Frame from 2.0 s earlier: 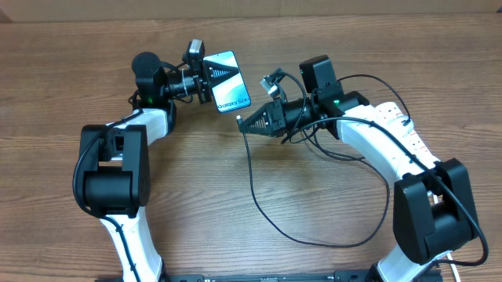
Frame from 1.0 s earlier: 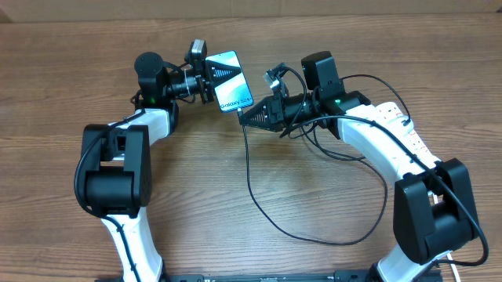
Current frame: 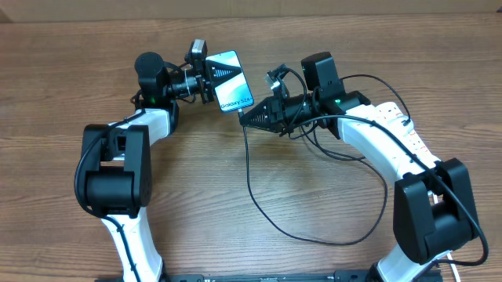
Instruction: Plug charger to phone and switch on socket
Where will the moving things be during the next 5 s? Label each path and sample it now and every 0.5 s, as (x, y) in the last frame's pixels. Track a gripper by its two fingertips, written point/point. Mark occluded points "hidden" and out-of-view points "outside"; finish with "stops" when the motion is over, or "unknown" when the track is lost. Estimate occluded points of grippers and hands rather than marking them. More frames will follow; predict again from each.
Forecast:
blue-screen Galaxy phone: (229, 81) (230, 81) (232, 81) (232, 81) (232, 81) (232, 81) (232, 80) (232, 79) (233, 78) (235, 77) (217, 76)
robot's right gripper: (244, 122)/(244, 122) (243, 122)/(243, 122) (243, 122)/(243, 122) (243, 122)/(243, 122) (244, 122)/(244, 122) (246, 121)/(246, 121) (246, 121)/(246, 121) (245, 119)/(245, 119) (246, 118)/(246, 118) (247, 116)/(247, 116) (261, 114)/(276, 126)

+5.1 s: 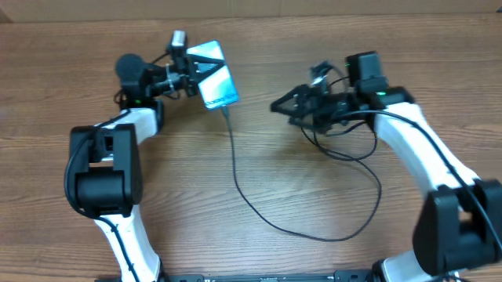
blue-screen Galaxy phone: (213, 75) (239, 107) (249, 123) (246, 123) (246, 122) (246, 121) (241, 129) stops
black charger cable: (321, 153) (324, 161) (327, 165) stops
robot's left gripper: (225, 66)/(225, 66) (261, 105)/(261, 104) (254, 121)/(254, 120) (246, 112)/(247, 112) (238, 121)/(249, 119) (229, 122)/(249, 118) (224, 123)/(245, 119) (212, 116)/(237, 110) (196, 90)/(234, 87) (185, 103)/(225, 100) (183, 102)/(224, 100)
robot's right gripper: (272, 110)/(288, 120) (288, 111)/(309, 118) (289, 113)/(311, 119) (290, 114)/(313, 119) (290, 114)/(313, 119) (290, 115)/(313, 121) (290, 116)/(313, 121) (306, 120)/(334, 129) (394, 119)/(423, 141) (464, 123)/(493, 153) (466, 121)/(497, 150)

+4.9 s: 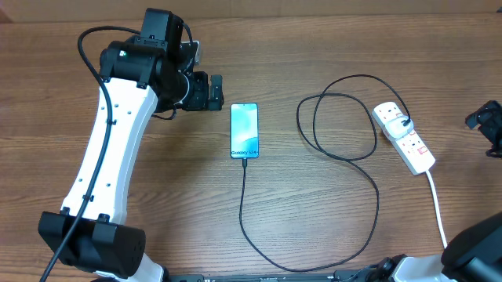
robot's right gripper: (470, 120)/(500, 149) (438, 125)/(471, 149) (432, 123)/(465, 144) (415, 130)/(447, 149) (414, 131)/(446, 150) (412, 133)/(444, 152) (409, 138)/(440, 157) (415, 132)/(448, 152) (426, 124)/(459, 144) (416, 129)/(447, 149) (412, 133)/(443, 153)

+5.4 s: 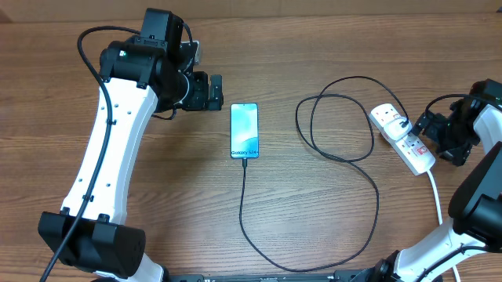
robot's right gripper: (410, 135)/(440, 156) (409, 135)/(439, 156) (414, 131)/(445, 151) (416, 128)/(446, 148) (412, 131)/(442, 152) (410, 134)/(439, 156) (407, 138)/(436, 160) (407, 139)/(435, 161) (405, 139)/(434, 160) (401, 144)/(434, 164) (428, 113)/(467, 136)

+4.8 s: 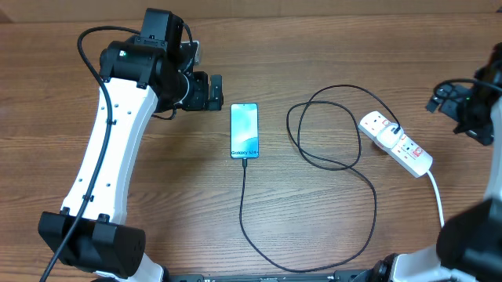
robot's left gripper: (183, 102)/(223, 100) (183, 102)/(223, 100) (183, 102)/(223, 100) (183, 102)/(223, 100) (183, 102)/(223, 100) (183, 102)/(223, 100) (183, 102)/(223, 100) (183, 102)/(223, 100) (182, 104)/(223, 102) (163, 63)/(213, 70) (115, 123)/(166, 123)
robot's right gripper: (430, 110)/(467, 132) (403, 114)/(442, 135) (331, 165)/(368, 165) (324, 173)/(359, 173) (324, 157)/(359, 156) (329, 157)/(366, 141) (331, 172)/(367, 156) stops

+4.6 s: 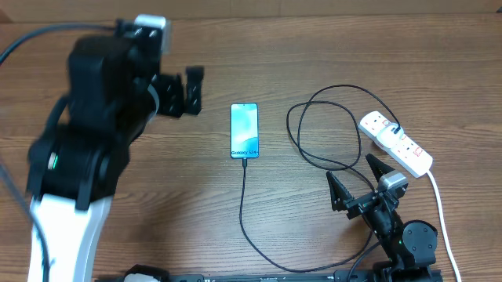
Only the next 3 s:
robot's left gripper: (152, 65)/(205, 73) (111, 136)/(161, 135) (122, 164)/(164, 160) (128, 168)/(165, 162) stops

